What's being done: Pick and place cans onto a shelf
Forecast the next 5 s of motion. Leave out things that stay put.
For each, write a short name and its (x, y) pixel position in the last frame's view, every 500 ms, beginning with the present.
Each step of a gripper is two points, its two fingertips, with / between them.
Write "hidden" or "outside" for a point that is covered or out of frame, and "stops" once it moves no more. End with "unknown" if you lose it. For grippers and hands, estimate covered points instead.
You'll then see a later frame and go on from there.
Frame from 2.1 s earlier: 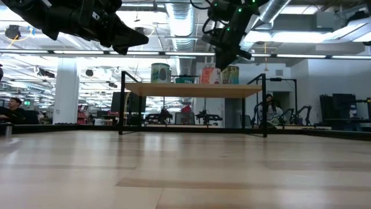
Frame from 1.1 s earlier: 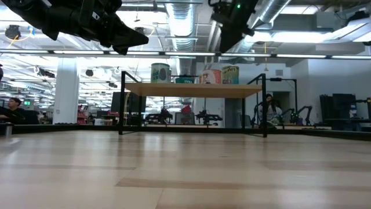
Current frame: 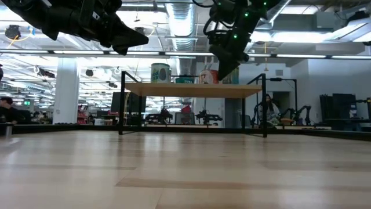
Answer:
blue and yellow cherries can: hidden hidden hidden hidden hidden hidden hidden hidden (136, 94) (146, 101) (155, 108)
robot's left gripper: (147, 41)/(147, 41) (146, 44)/(146, 44) (123, 30)/(122, 30) outside outside outside outside (48, 38)/(48, 38) (139, 68)/(139, 68) (163, 87)/(163, 87) (165, 91)/(165, 91)
robot's right gripper: (219, 79)/(219, 79) (225, 72)/(225, 72) (240, 59)/(240, 59) (248, 64)/(248, 64) (248, 65)/(248, 65) (249, 68)/(249, 68) (249, 68)/(249, 68) stops

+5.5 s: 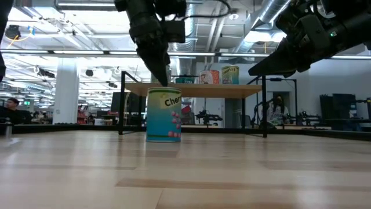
blue and yellow cherries can: (164, 114) (164, 114) (164, 114) (165, 115) (166, 115) (170, 115) (172, 113) (174, 91) (205, 39) (226, 61) (236, 71)
robot's left gripper: (165, 86)/(164, 85) (164, 46)/(162, 44) (137, 18)/(137, 18) (121, 29)/(120, 29) (121, 42)/(120, 42) stops
robot's right gripper: (250, 71)/(250, 71) (252, 76)/(252, 76) (234, 66)/(234, 67) (187, 52)/(189, 55) (170, 86)/(172, 83) (171, 93)/(171, 91) (171, 94)/(171, 94) (162, 71)/(162, 71) (209, 12)/(209, 12) (230, 46)/(230, 46) (226, 58)/(226, 58)

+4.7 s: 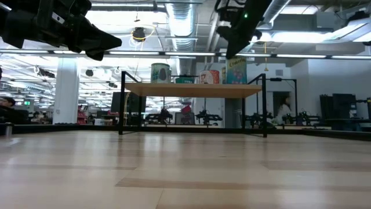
robot's left gripper: (120, 43)/(120, 43) (120, 43)/(120, 43) (120, 43)/(120, 43) (119, 45)/(119, 45) (120, 41)/(120, 41) (120, 37)/(120, 37) (117, 32)/(117, 32) (113, 41)/(113, 41) (99, 38)/(99, 38) (98, 42)/(98, 42) (98, 48)/(98, 48)
robot's right gripper: (227, 57)/(227, 57) (226, 59)/(227, 58) (225, 58)/(228, 58) (243, 47)/(244, 47) (248, 72)/(248, 72) (243, 66)/(243, 66) (244, 46)/(244, 46) (269, 43)/(269, 43) (292, 41)/(292, 41) (287, 50)/(287, 50) (284, 59)/(284, 59)

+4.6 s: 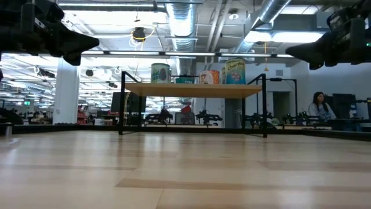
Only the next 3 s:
robot's left gripper: (98, 43)/(98, 43) (98, 48)/(98, 48) (101, 54)/(101, 54) stops
robot's right gripper: (287, 50)/(287, 50) (284, 60)/(284, 60) (282, 64)/(282, 64) stops

